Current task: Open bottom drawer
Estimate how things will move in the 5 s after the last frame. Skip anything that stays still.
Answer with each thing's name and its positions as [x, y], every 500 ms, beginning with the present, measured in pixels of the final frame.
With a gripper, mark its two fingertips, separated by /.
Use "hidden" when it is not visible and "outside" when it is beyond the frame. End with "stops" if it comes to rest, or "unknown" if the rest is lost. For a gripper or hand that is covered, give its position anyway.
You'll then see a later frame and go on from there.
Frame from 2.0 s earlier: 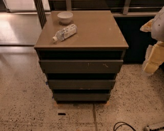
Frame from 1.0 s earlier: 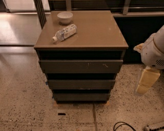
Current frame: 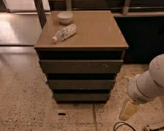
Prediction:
white gripper with yellow fingers: [125, 77]/[122, 119] [122, 77]/[119, 119] [115, 80]/[113, 118] [107, 84]/[107, 118] [105, 87]/[105, 119] [104, 88]/[104, 120] [103, 91]/[102, 121] [99, 94]/[99, 122] [97, 96]/[97, 123] [98, 96]/[98, 122] [99, 97]/[98, 122]

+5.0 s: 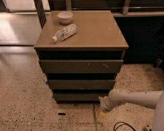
white gripper with yellow fingers: [99, 97]/[98, 122] [100, 97]/[99, 119] [100, 97]/[99, 119] [98, 95]/[96, 116] [97, 94]/[94, 115] [96, 94]/[93, 113] [95, 93]/[91, 111] [93, 91]/[90, 108] [93, 91]/[89, 108] [92, 93]/[88, 109] [92, 96]/[88, 112]

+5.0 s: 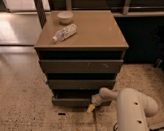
gray bottom drawer: [81, 99] [81, 99] [81, 100] [81, 100] [81, 101] [81, 101] [81, 101] [81, 102] [81, 104] [81, 104] [81, 106]
white gripper with yellow fingers: [92, 96]/[88, 112] [92, 96]/[88, 112] [94, 98]/[90, 115] [95, 101]/[92, 119] [94, 102]/[91, 121] [93, 102]/[91, 120] [92, 101]/[90, 118] [94, 103]/[91, 120] [95, 106]/[91, 122] [96, 107]/[93, 124] [96, 111]/[93, 128]

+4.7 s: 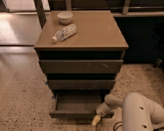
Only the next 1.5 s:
gray bottom drawer: [81, 105] [81, 107] [81, 108] [81, 109]
white gripper with yellow fingers: [96, 108]/[93, 125] [96, 113]/[93, 129] [96, 114]/[94, 130] [96, 116]/[94, 130]

